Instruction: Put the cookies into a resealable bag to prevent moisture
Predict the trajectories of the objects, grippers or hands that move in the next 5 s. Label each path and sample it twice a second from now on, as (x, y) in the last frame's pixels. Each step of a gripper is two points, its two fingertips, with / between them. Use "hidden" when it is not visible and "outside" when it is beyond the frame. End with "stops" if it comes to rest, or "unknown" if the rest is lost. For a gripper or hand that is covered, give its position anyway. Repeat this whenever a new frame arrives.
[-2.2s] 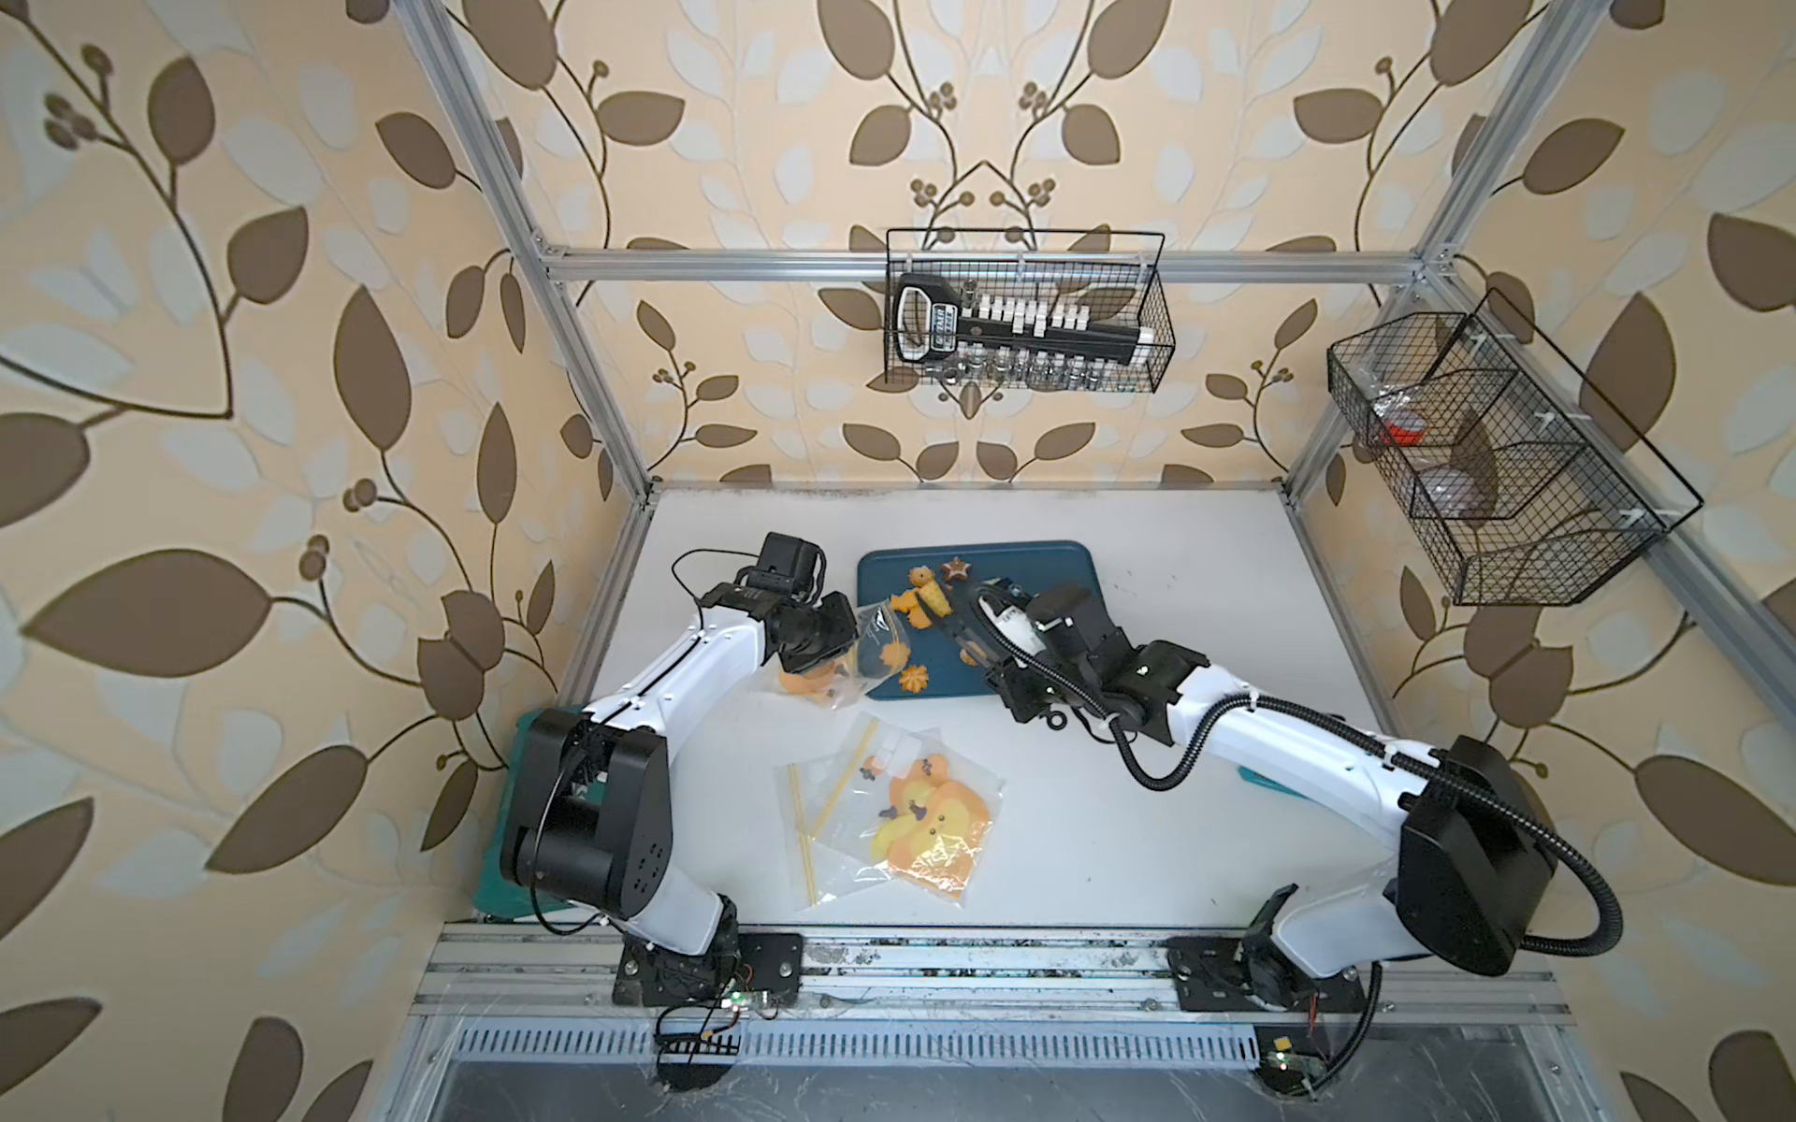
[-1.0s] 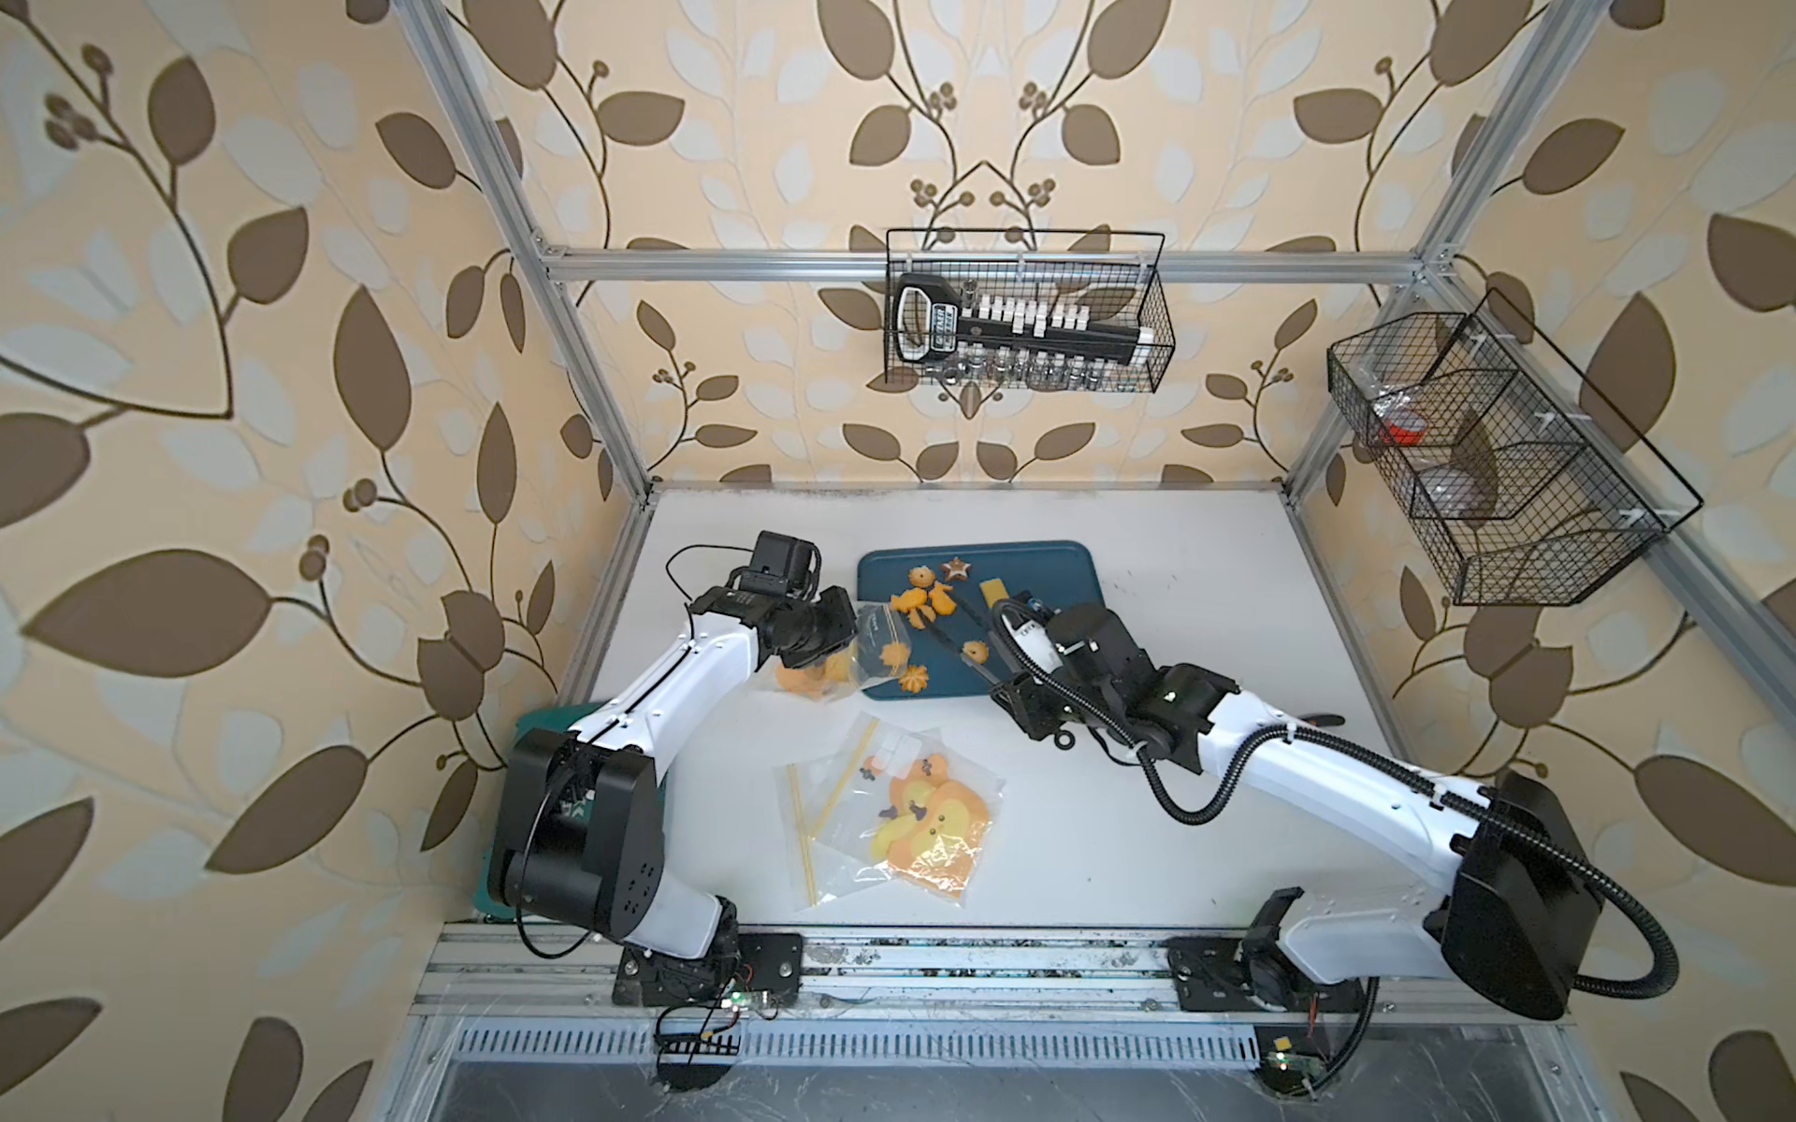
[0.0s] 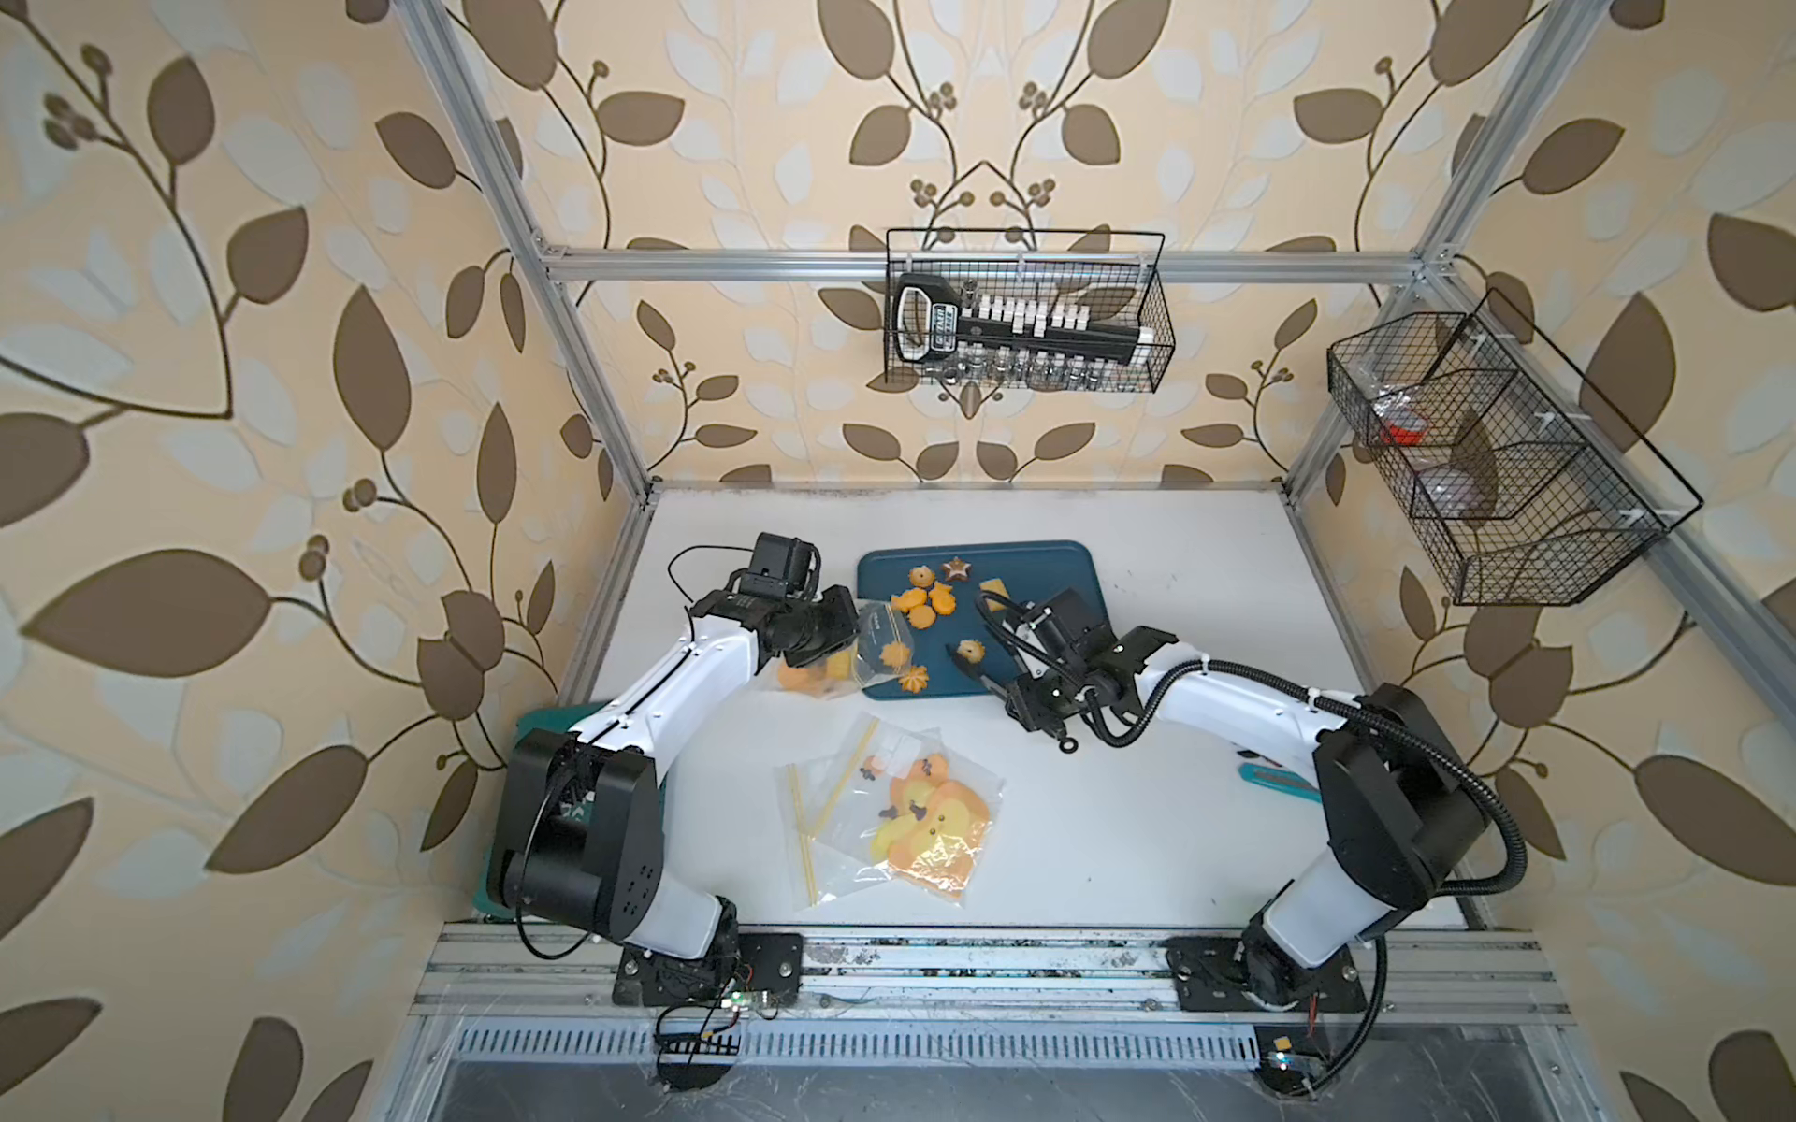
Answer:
clear resealable bag with yellow print: (839, 654) (839, 654) (839, 654) (840, 653) (842, 651) (853, 646) (864, 640) (877, 634) (912, 639) (1010, 690) (1025, 708)
black tongs: (1007, 670) (1004, 665) (1001, 660) (982, 660) (940, 670) (1000, 679) (1070, 687) (1067, 706) stops
rectangular yellow cookie: (836, 668) (837, 668) (838, 668) (840, 667) (842, 665) (846, 664) (847, 662) (863, 657) (893, 662) (1008, 722) (1026, 739)
round orange cookie: (971, 651) (969, 649) (967, 646) (945, 647) (892, 651) (877, 654) (868, 654) (875, 651) (904, 659) (1017, 715) (1021, 729)
robot's left gripper: (857, 630)/(858, 630) (858, 629)/(859, 628) (863, 632)/(865, 632) (869, 629)/(870, 629) (871, 630)/(872, 629) (869, 627)/(870, 627) (862, 606)/(863, 606) (860, 601)/(861, 601) (902, 600)/(903, 600) (1002, 652)/(1003, 652) (1001, 679)/(1002, 679)
robot's right gripper: (1009, 710)/(1037, 698) (1010, 714)/(1032, 704) (1016, 678)/(1036, 670) (966, 698)/(981, 686) (943, 704)/(966, 688) (1020, 705)/(1045, 692) (1068, 706)/(1094, 705) (1058, 723)/(1097, 721) (1061, 680)/(1118, 676) (1104, 647)/(1164, 642) (1078, 680)/(1131, 670)

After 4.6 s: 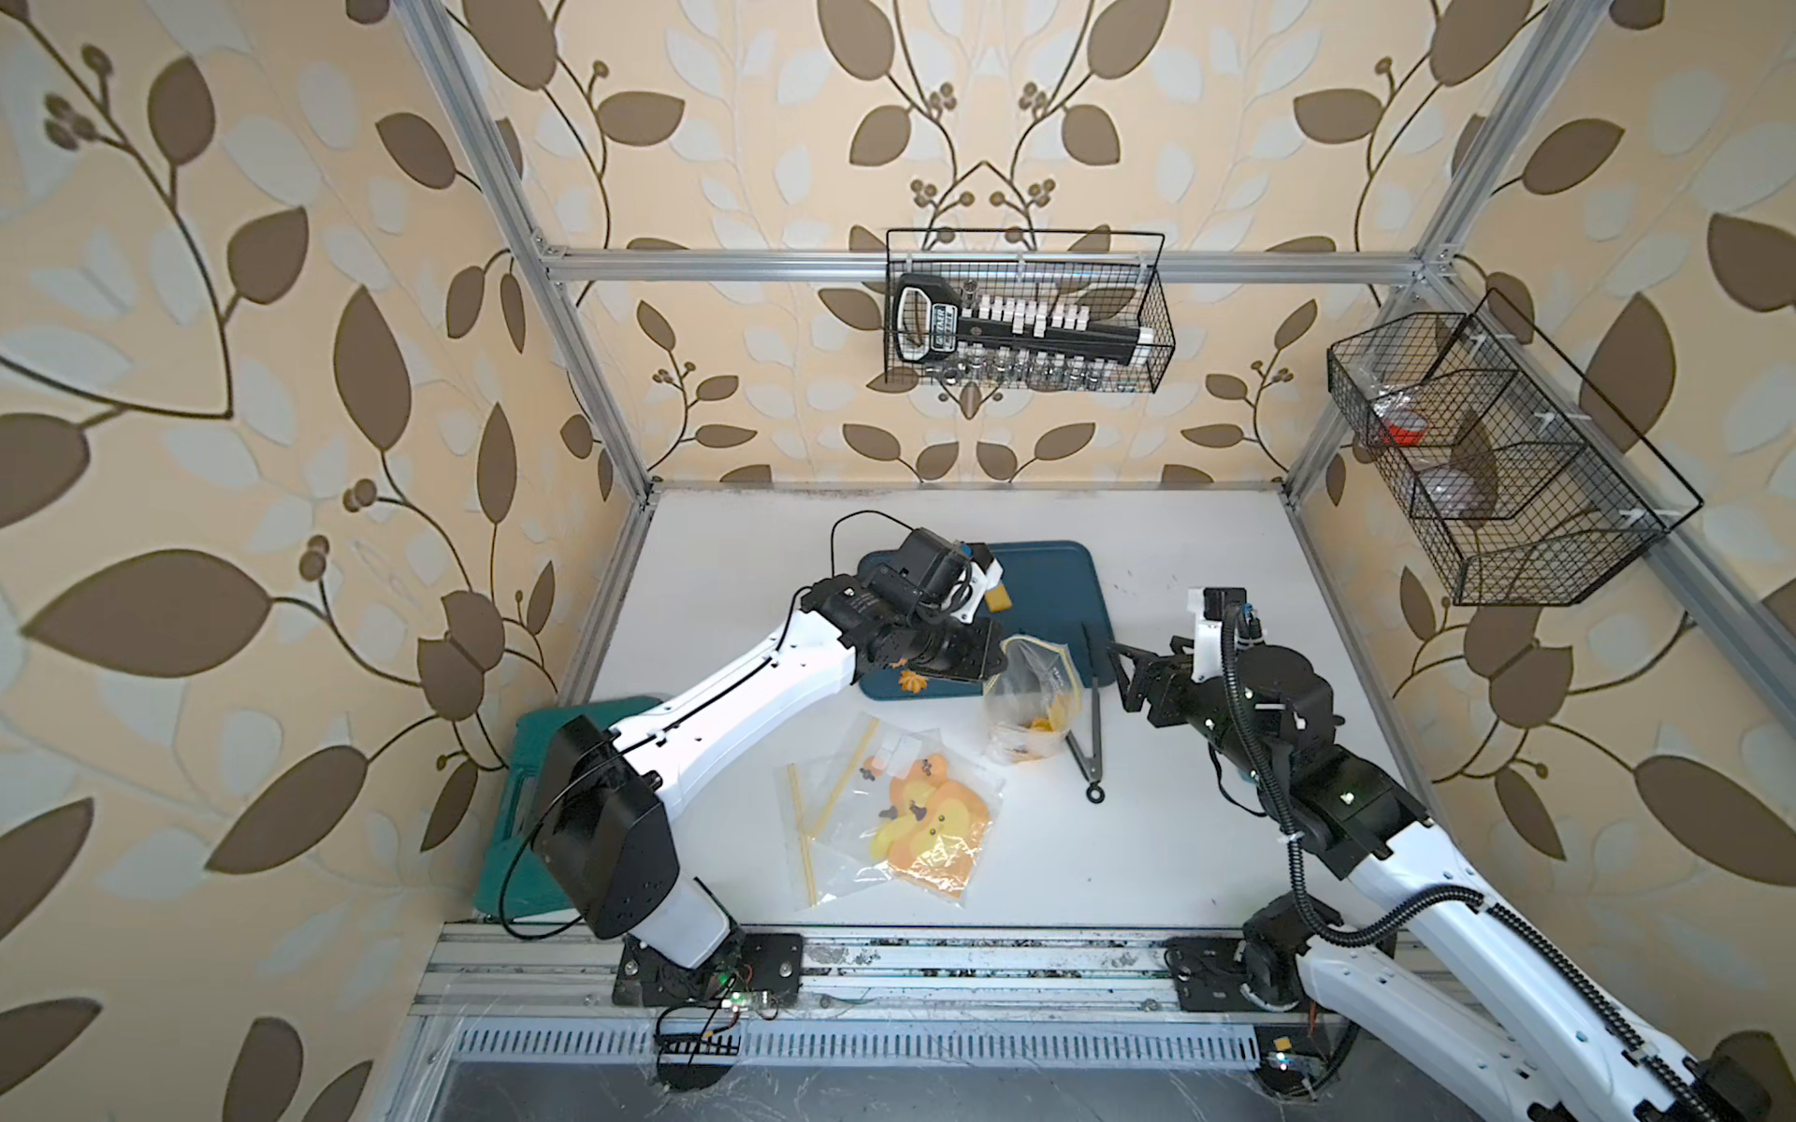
clear resealable bag with yellow print: (1030, 701) (1024, 710) (1024, 721) (1026, 719) (1029, 717) (1030, 713) (1033, 705) (996, 694) (980, 699) (963, 695) (965, 689)
rectangular yellow cookie: (1033, 735) (1024, 741) (1021, 746) (1024, 747) (1026, 748) (1027, 747) (1027, 744) (977, 735) (968, 739) (955, 734) (957, 729)
round orange cookie: (1041, 726) (1016, 729) (1016, 732) (1018, 735) (1020, 739) (1021, 741) (1021, 738) (959, 732) (950, 736) stops
robot's left gripper: (1003, 663)/(1004, 663) (1002, 678)/(1003, 678) (977, 670)/(1029, 678) (951, 678)/(1013, 709) (968, 703)/(1011, 750) (987, 727)/(995, 739) (994, 720)/(995, 721) (956, 683)/(956, 685) (932, 677)/(932, 679) stops
robot's right gripper: (1108, 648)/(1167, 643) (1073, 673)/(1125, 661) (1045, 681)/(1096, 670) (1050, 660)/(1099, 652) (1053, 657)/(1101, 651) (1045, 652)/(1090, 646) (1056, 629)/(1101, 620) (1096, 651)/(1154, 623) (1046, 732)/(1075, 673) (1009, 747)/(1038, 688) (1011, 690)/(1034, 632)

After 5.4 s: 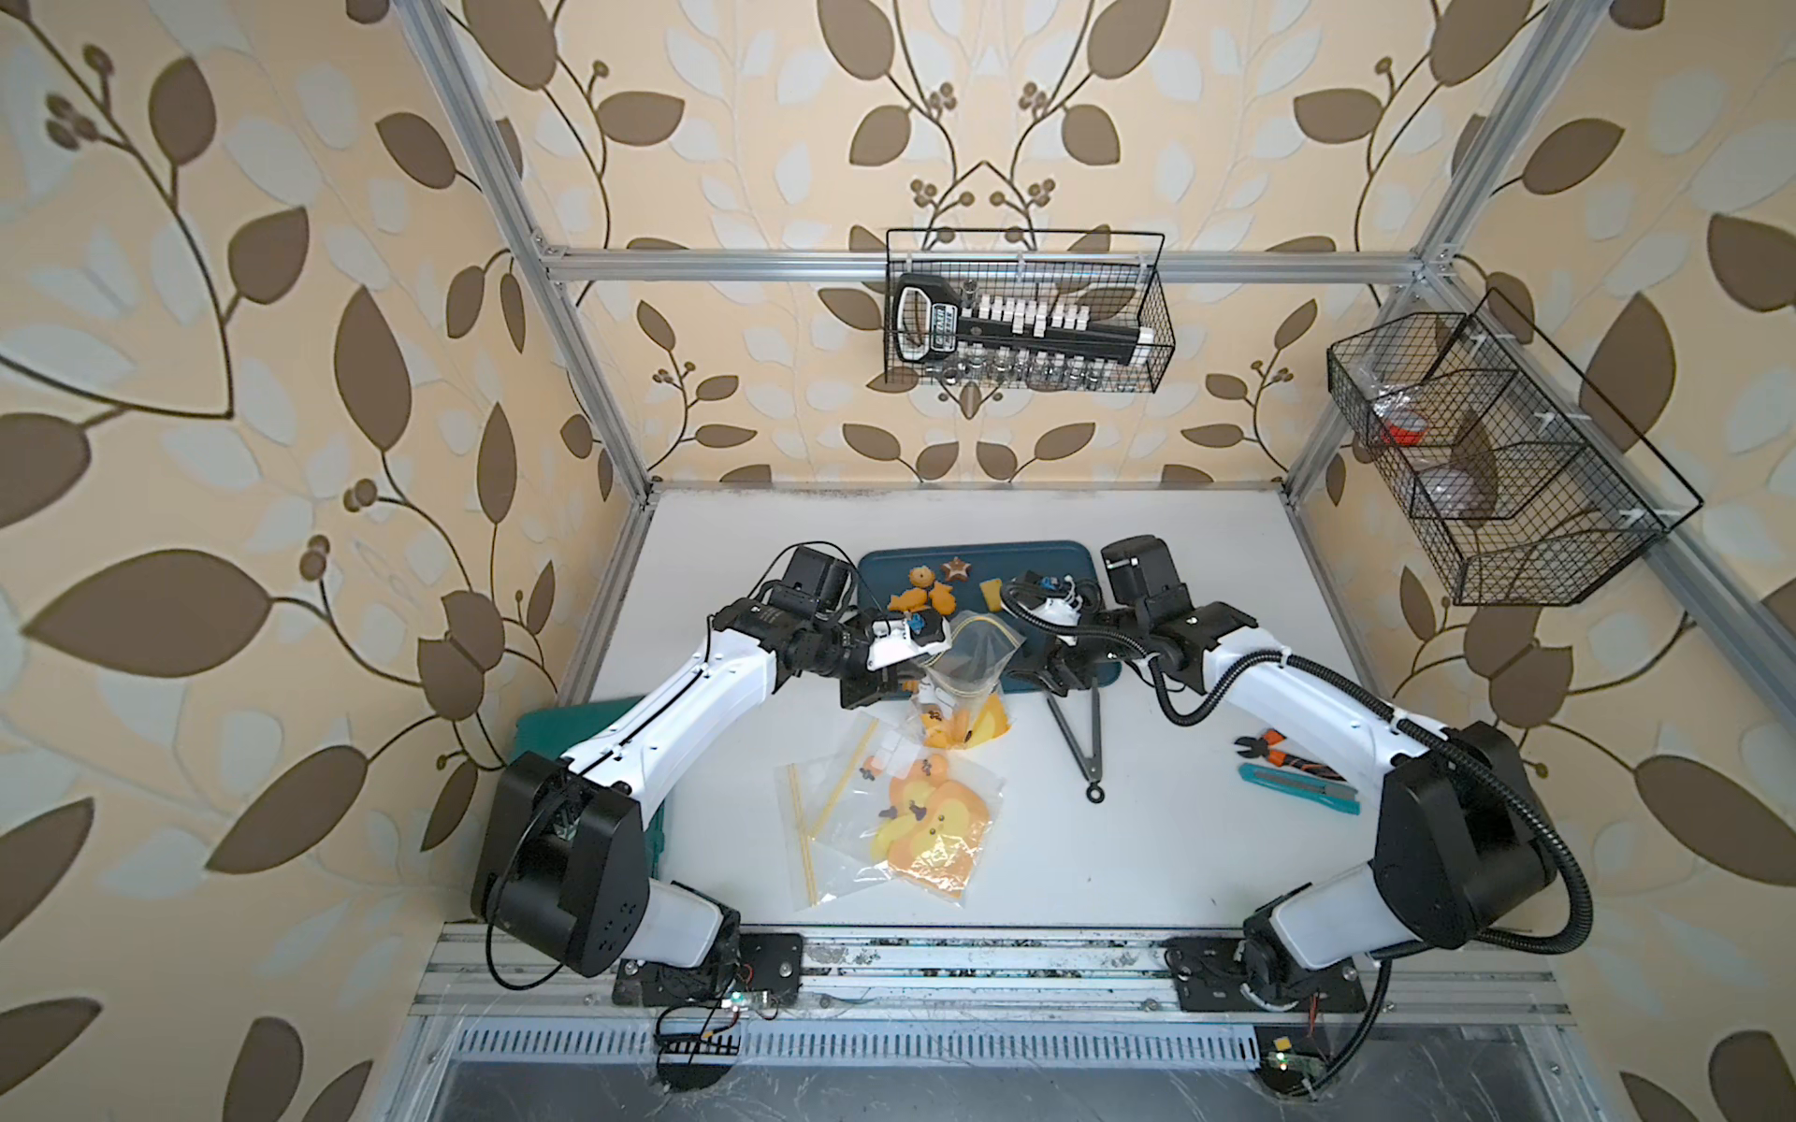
clear resealable bag with yellow print: (965, 684) (963, 687) (976, 682) (966, 713) (963, 723) (960, 732) (958, 731) (957, 734) (957, 734) (960, 732) (972, 730)
robot's right gripper: (1003, 671)/(1016, 623) (1005, 664)/(1007, 651) (1015, 665)/(1015, 663) (1048, 717)/(1049, 716) (1043, 748)/(1063, 703) (1034, 732)/(1035, 729) (1012, 733)/(1018, 713) (990, 718)/(995, 702) (968, 712)/(970, 703) (964, 699)/(966, 696) (1015, 701)/(1016, 699)

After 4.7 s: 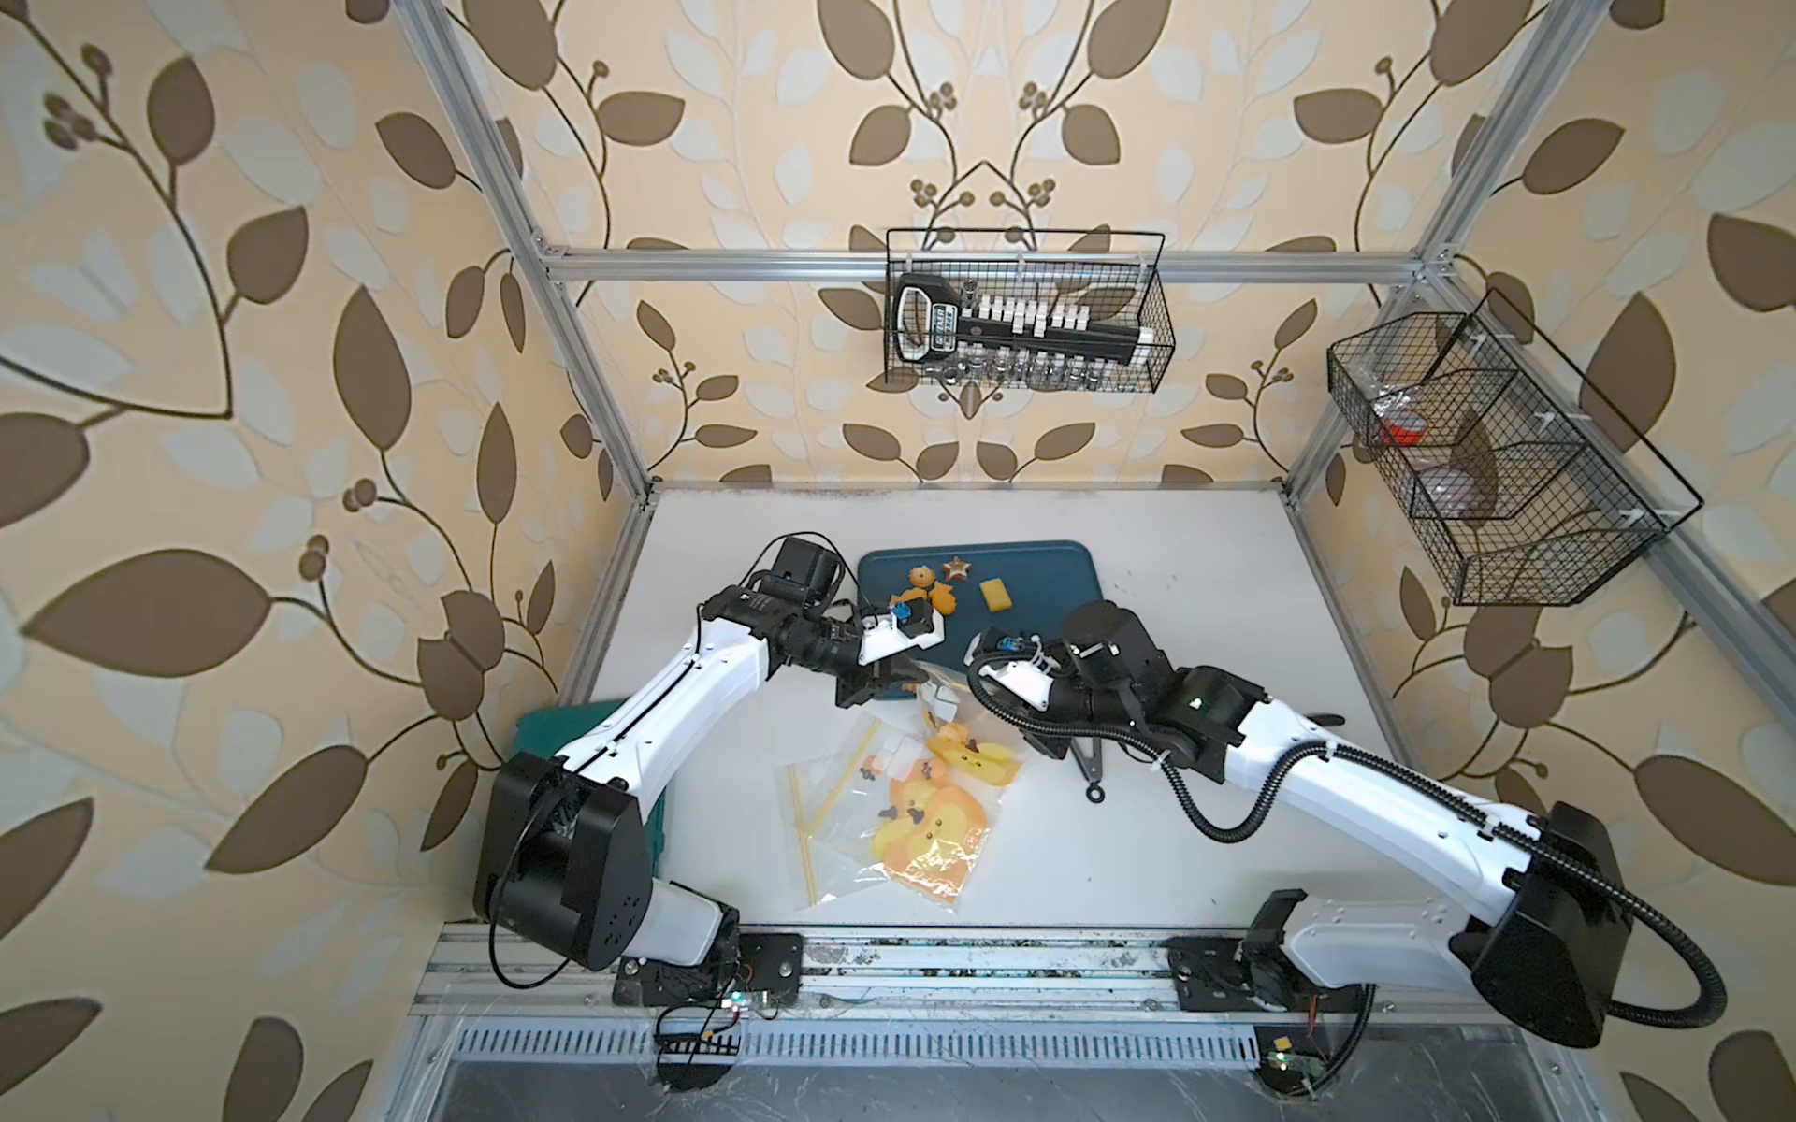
clear resealable bag with yellow print: (968, 732) (974, 729) (976, 729) (979, 729) (988, 727) (995, 720) (1027, 694) (1157, 633) (1239, 642) stops
rectangular yellow cookie: (971, 755) (974, 755) (976, 755) (979, 755) (984, 755) (987, 752) (1030, 734) (1156, 657) (1238, 662) (1252, 668) (1252, 668)
round orange cookie: (954, 743) (957, 746) (960, 746) (962, 749) (967, 747) (970, 744) (1011, 726) (1147, 645) (1230, 648) stops
robot's left gripper: (926, 677)/(926, 678) (932, 656)/(934, 694) (972, 681)/(970, 720) (981, 694)/(981, 697) (964, 673)/(964, 681) (946, 663)/(946, 666) (934, 623)/(945, 666) (853, 543)/(909, 559) (830, 568)/(889, 563) (849, 656)/(918, 650) (828, 744)/(887, 734)
robot's right gripper: (987, 703)/(990, 696) (1019, 706)/(1020, 704) (1021, 705)/(1022, 704) (1024, 707)/(1024, 706) (1029, 704)/(1030, 703) (1039, 697)/(1039, 696) (1053, 682)/(1054, 680) (1207, 552)/(1209, 552) (1223, 563)/(1278, 570) (1062, 650)/(1113, 639) (988, 829)/(1023, 824)

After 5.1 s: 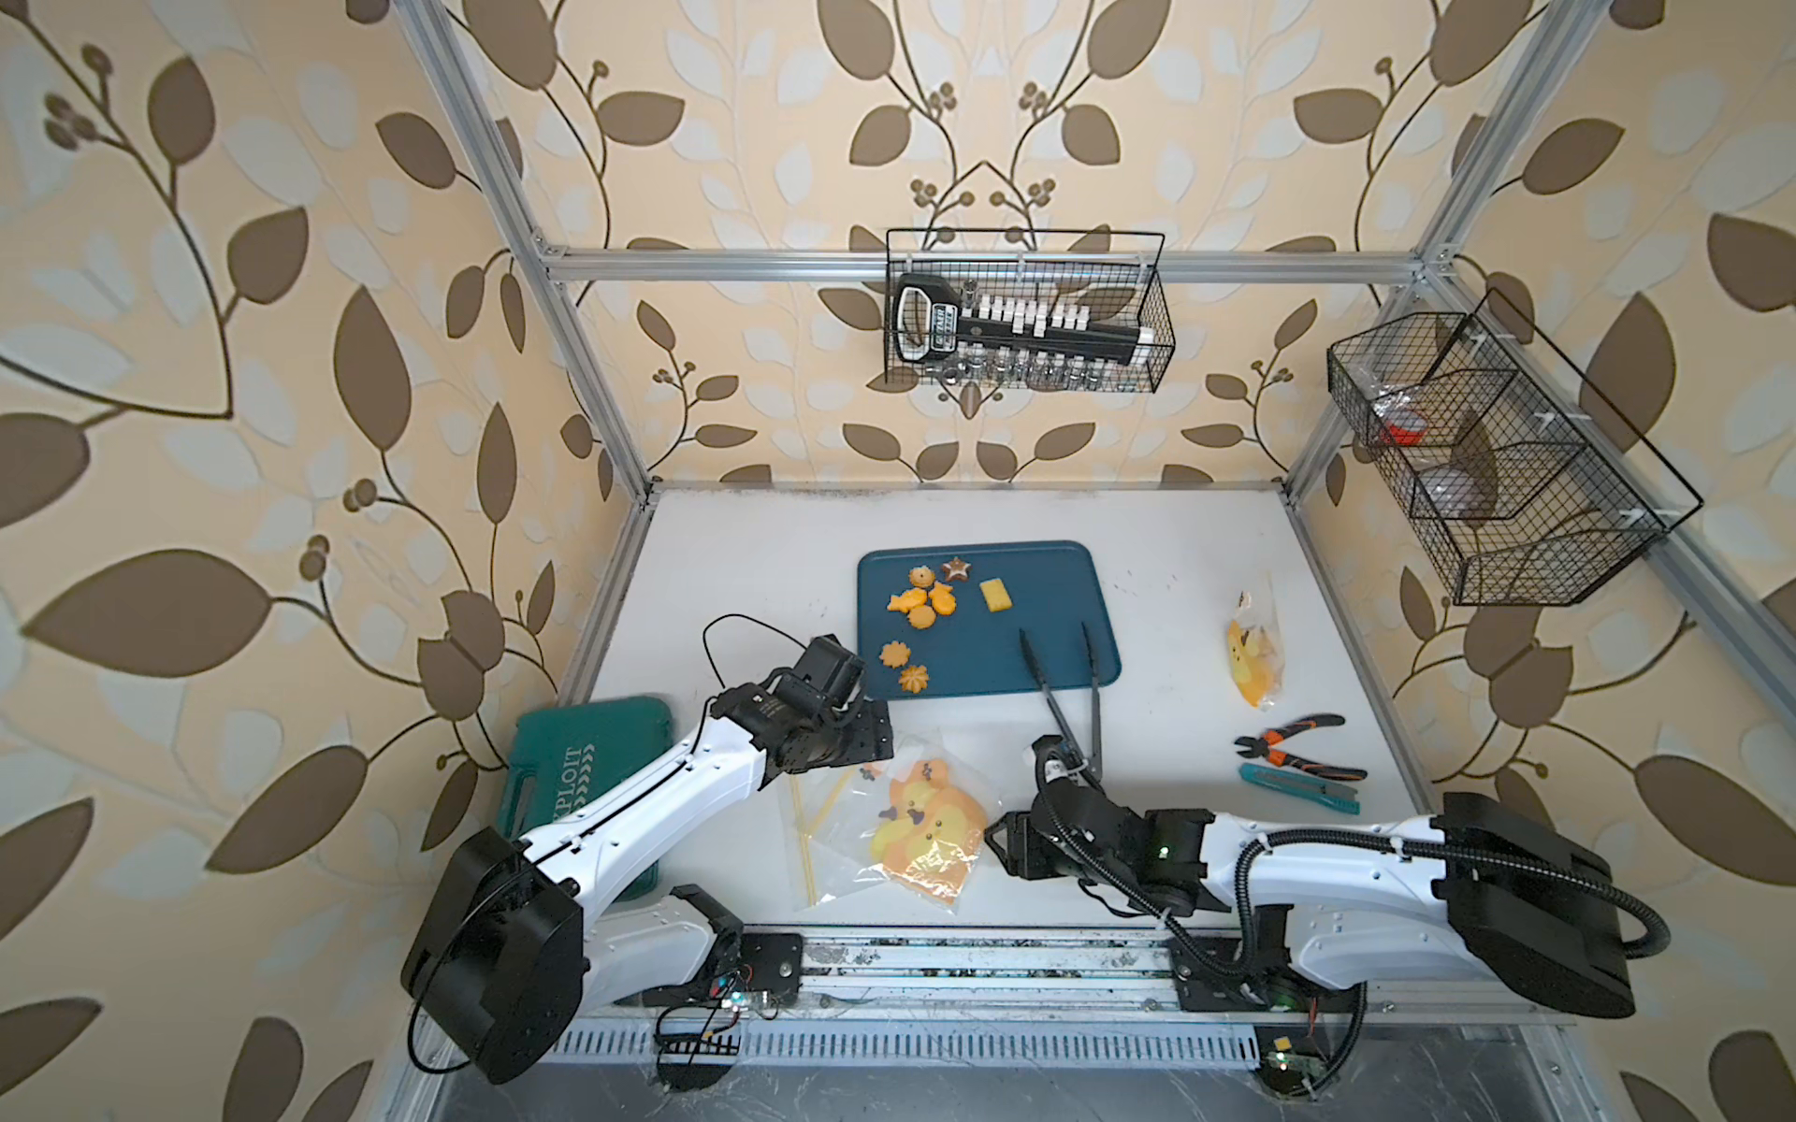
clear resealable bag with yellow print: (909, 811) (905, 809) (915, 789) (940, 775) stops
robot's left gripper: (829, 745)/(888, 735) (828, 750)/(888, 740) (820, 751)/(881, 738) (829, 751)/(869, 739) (842, 755)/(881, 743) (834, 749)/(869, 736) (845, 756)/(846, 756) (863, 755)/(867, 753) (875, 760)/(891, 755) (892, 749)/(903, 745) (901, 748)/(911, 744)
robot's right gripper: (988, 836)/(1023, 833) (966, 837)/(995, 840) (980, 791)/(981, 791) (1013, 765)/(1039, 768) (1008, 787)/(1033, 796) (1018, 770)/(1019, 771) stops

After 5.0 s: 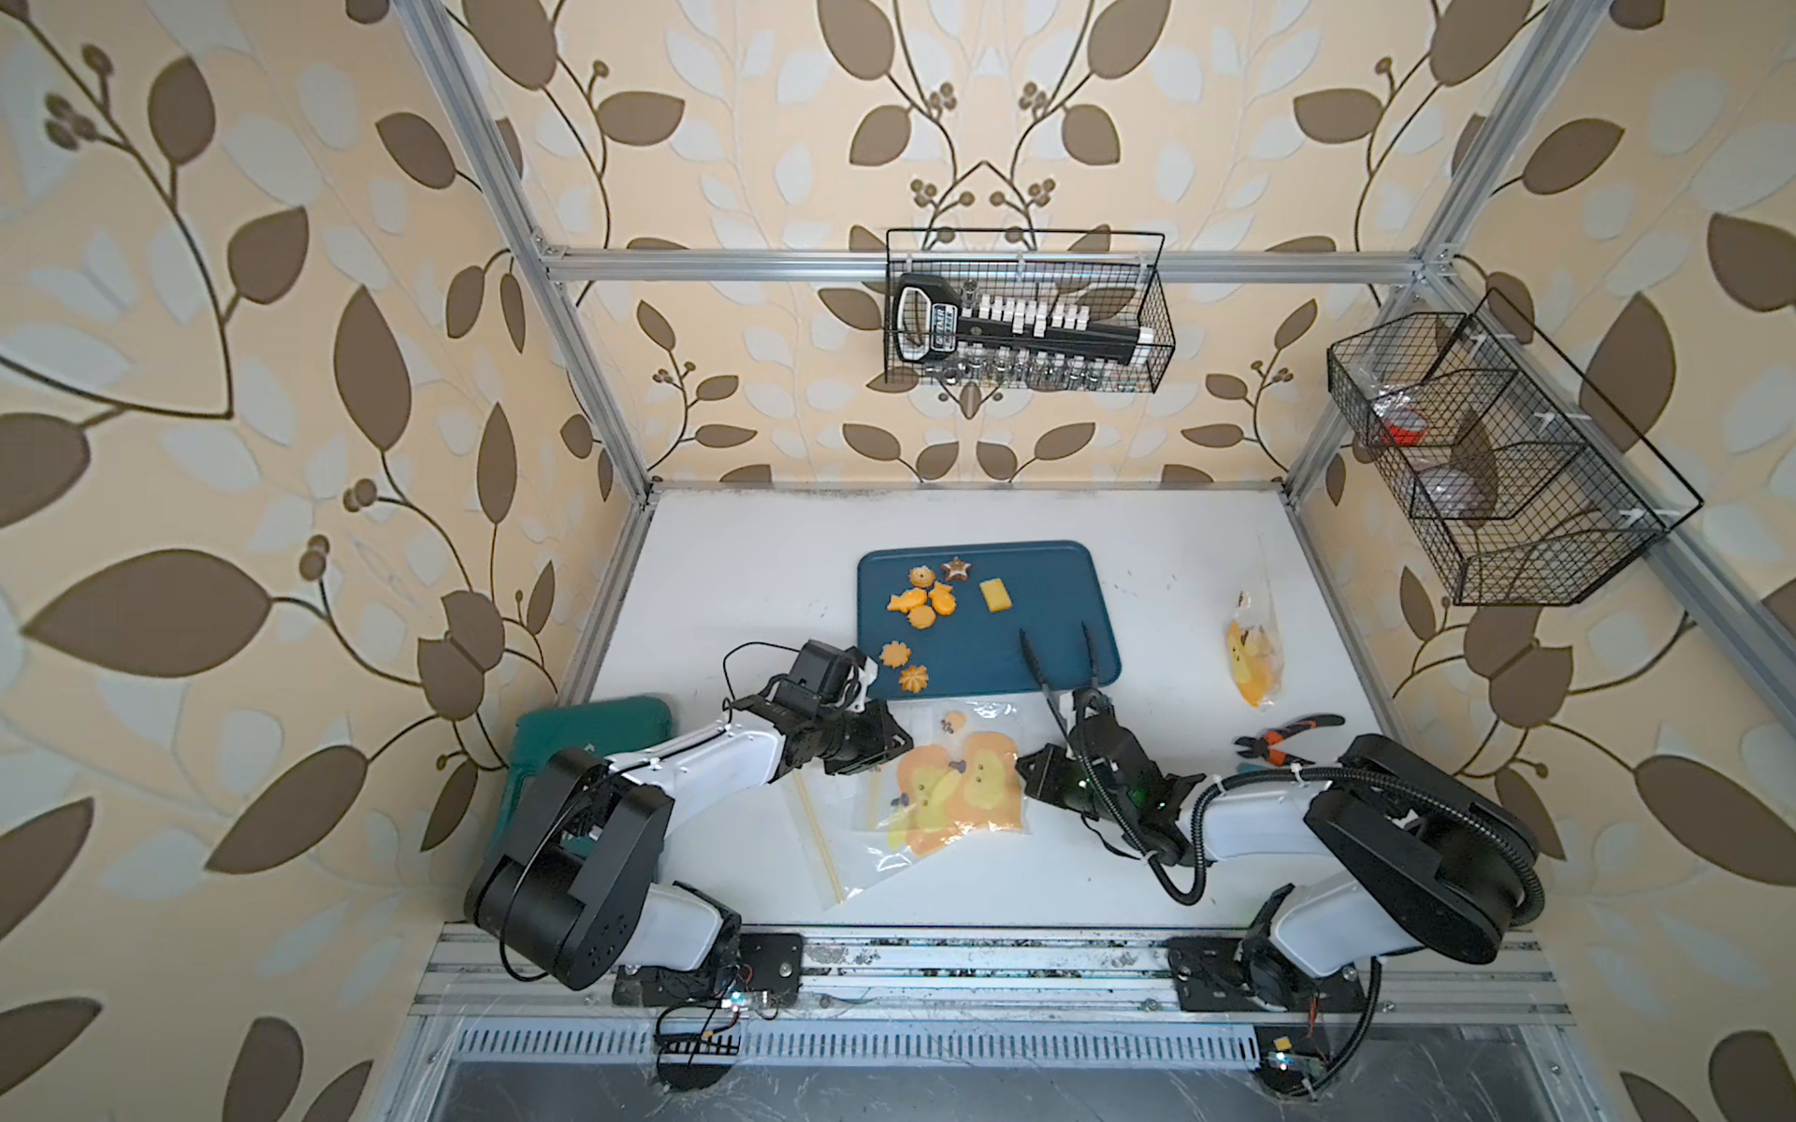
robot's left gripper: (901, 748)/(911, 744) (863, 753)/(878, 747) (847, 759)/(848, 759) (862, 756)/(863, 756) (880, 754)/(881, 753) (894, 755)/(902, 751) (909, 763)/(922, 758) (921, 769)/(931, 766) (916, 769)/(951, 757) (935, 768)/(954, 763) (931, 758)/(932, 758)
robot's right gripper: (1020, 765)/(1021, 765) (1025, 764)/(1034, 766) (984, 755)/(987, 754) (994, 772)/(995, 771) (989, 768)/(991, 768) (987, 766)/(988, 766) (986, 765)/(987, 765) (986, 764)/(988, 764) (993, 761)/(994, 761) (1002, 761)/(1003, 761) (1010, 763)/(1011, 763)

